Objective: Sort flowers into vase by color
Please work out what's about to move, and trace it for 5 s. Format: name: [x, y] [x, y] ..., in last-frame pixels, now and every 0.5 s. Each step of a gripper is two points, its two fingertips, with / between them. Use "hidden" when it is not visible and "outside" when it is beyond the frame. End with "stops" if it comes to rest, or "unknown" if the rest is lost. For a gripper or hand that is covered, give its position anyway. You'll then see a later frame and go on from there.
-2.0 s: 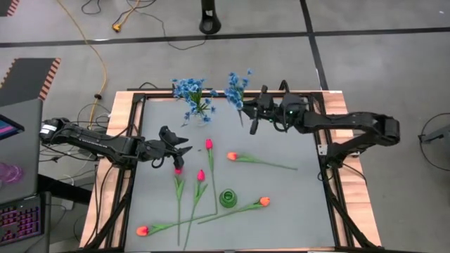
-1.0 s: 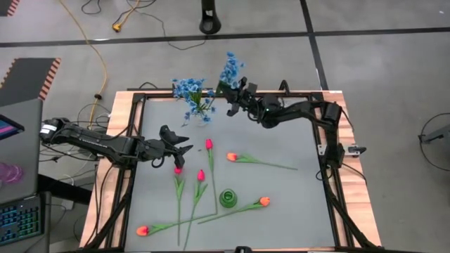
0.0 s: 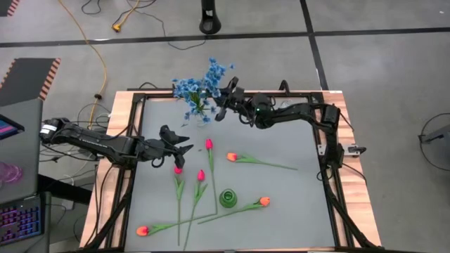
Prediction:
blue flower sprig: [212, 82] [206, 85] [201, 88] [196, 90] [196, 93] [200, 95] stops
robot's right gripper: [207, 89]/[207, 88] [200, 92]/[200, 91] [199, 93]/[199, 92] [196, 99]/[197, 98] [196, 101]/[197, 100] [197, 111]/[201, 104] [215, 115]/[218, 107] [239, 140]/[241, 132] [250, 163]/[251, 156] [252, 165]/[254, 158] [253, 162]/[253, 161]

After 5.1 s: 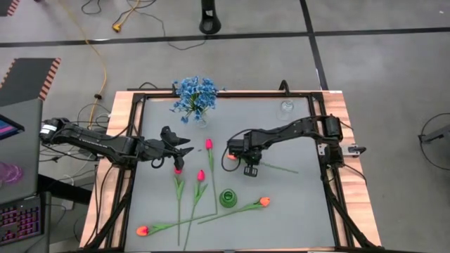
orange tulip: [258, 162] [260, 144] [276, 109] [292, 79] [290, 72] [287, 72] [287, 73] [288, 76] [289, 80] [290, 86] [292, 89]
clear glass vase: [285, 110] [285, 110] [285, 110] [285, 110] [285, 110] [287, 111] [288, 111] [289, 112] [292, 115] [296, 119] [297, 120]
robot's right gripper: [253, 161]/[253, 161] [255, 148]/[255, 147] [272, 110]/[272, 109] [291, 74]/[292, 74] [285, 70]/[286, 69] [284, 70]/[285, 69] [285, 74]/[286, 74] [285, 74]/[286, 74] [289, 83]/[290, 82] [290, 86]/[291, 85] [290, 89]/[294, 86]

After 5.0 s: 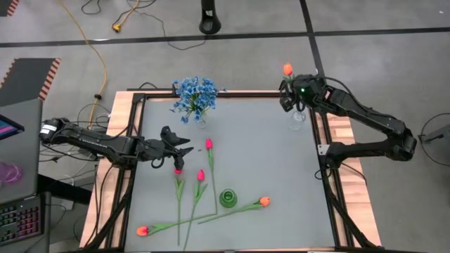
orange tulip: [292, 89] [295, 93] [297, 95] [299, 97] stops
robot's right gripper: [290, 89]/[294, 86] [293, 96]/[299, 91] [299, 109]/[306, 104] [303, 125]/[309, 119] [294, 135]/[299, 130] [270, 166]/[271, 158] [251, 202]/[250, 192] [248, 213]/[247, 204] stops

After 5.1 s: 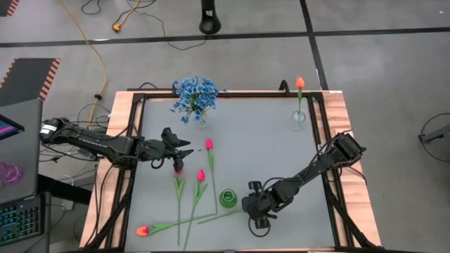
orange tulip: [239, 209] [242, 210] [249, 210] [254, 205] [247, 199] [233, 187] [211, 173] [199, 165] stops
robot's left gripper: [190, 144]/[193, 150] [191, 144]/[193, 150] [191, 144]/[194, 150] [194, 146]/[197, 152] [199, 150]/[198, 157] [199, 154]/[196, 161] [199, 158]/[197, 164] [198, 161]/[196, 166] [198, 158]/[195, 163] [205, 163]/[202, 168] [205, 163]/[203, 166]
robot's right gripper: [249, 210]/[249, 205] [250, 207]/[250, 206] [262, 205]/[262, 204] [269, 200]/[269, 198] [264, 195]/[264, 194] [248, 178]/[247, 177] [218, 166]/[217, 165] [207, 157]/[206, 156] stops

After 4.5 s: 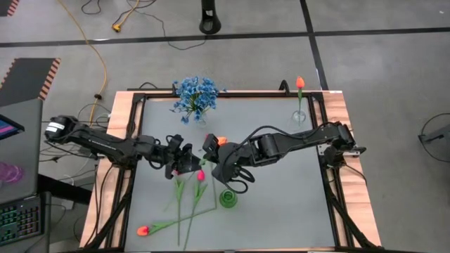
orange tulip: [199, 166] [199, 166] [199, 165] [200, 165] [201, 160] [203, 149] [202, 141] [203, 142] [203, 144] [204, 146] [213, 145]
robot's left gripper: [205, 163]/[202, 168] [205, 163]/[203, 166] [204, 164]/[204, 164] [205, 164]/[204, 164] [206, 160]/[206, 160] [206, 150]/[206, 150] [205, 142]/[205, 143] [205, 143]/[205, 144] [206, 146]/[206, 146] stops
robot's right gripper: [205, 157]/[205, 156] [206, 157]/[205, 156] [206, 157]/[205, 155] [205, 159]/[202, 153] [211, 158]/[210, 151] [246, 159]/[245, 151] [234, 145]/[235, 139] [212, 146]/[214, 139] [201, 144]/[202, 137] [201, 143]/[202, 141] [205, 143]/[205, 141]

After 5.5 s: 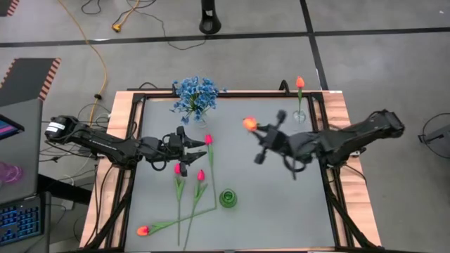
orange tulip: [251, 131] [283, 114] [308, 100] [308, 99] [308, 99] [307, 100] [301, 107] stops
robot's left gripper: [206, 145]/[207, 152] [206, 145]/[207, 152] [206, 145]/[207, 152] [206, 144]/[207, 152] [206, 144]/[207, 152] [206, 144]/[207, 152] [206, 144]/[207, 152] [206, 144]/[207, 152] [206, 155]/[206, 162] [193, 172]/[193, 179] [186, 186]/[187, 191]
robot's right gripper: [246, 126]/[247, 125] [283, 104]/[284, 103] [309, 92]/[310, 91] [309, 93]/[310, 92] [307, 94]/[309, 94] [306, 96]/[309, 95] [300, 104]/[309, 101] [295, 114]/[304, 108] [289, 131]/[296, 126] [276, 148]/[283, 141] [264, 157]/[270, 150]

